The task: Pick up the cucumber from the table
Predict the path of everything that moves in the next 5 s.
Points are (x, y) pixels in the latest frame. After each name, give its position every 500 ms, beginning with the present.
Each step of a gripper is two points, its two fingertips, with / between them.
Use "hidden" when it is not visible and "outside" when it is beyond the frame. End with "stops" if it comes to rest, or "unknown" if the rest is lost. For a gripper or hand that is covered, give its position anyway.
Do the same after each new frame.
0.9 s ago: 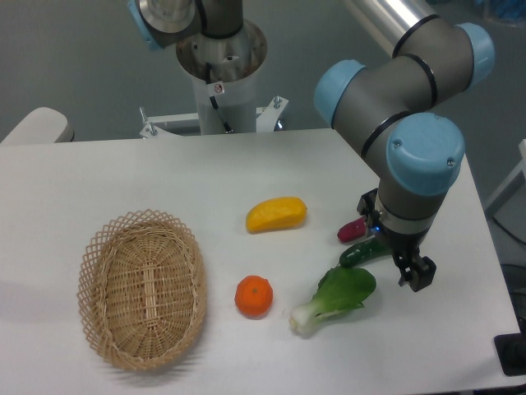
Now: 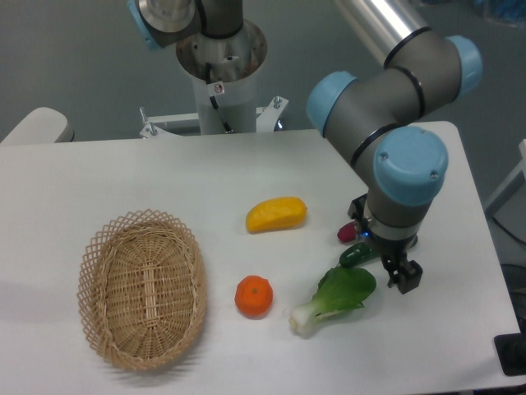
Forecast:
dark green cucumber: (378, 248) (378, 248) (378, 248) (378, 248) (378, 248) (378, 248) (378, 248) (377, 250) (382, 250) (387, 246) (357, 250)
gripper: (394, 281)/(364, 237) (376, 285)/(350, 244) (408, 276)/(390, 233) (429, 269)/(416, 227) (421, 257)/(410, 217) (409, 260)/(394, 223) (404, 259)/(389, 224) (398, 255)/(390, 234) (399, 249)/(395, 241) (418, 243)/(414, 234) (388, 252)/(384, 242)

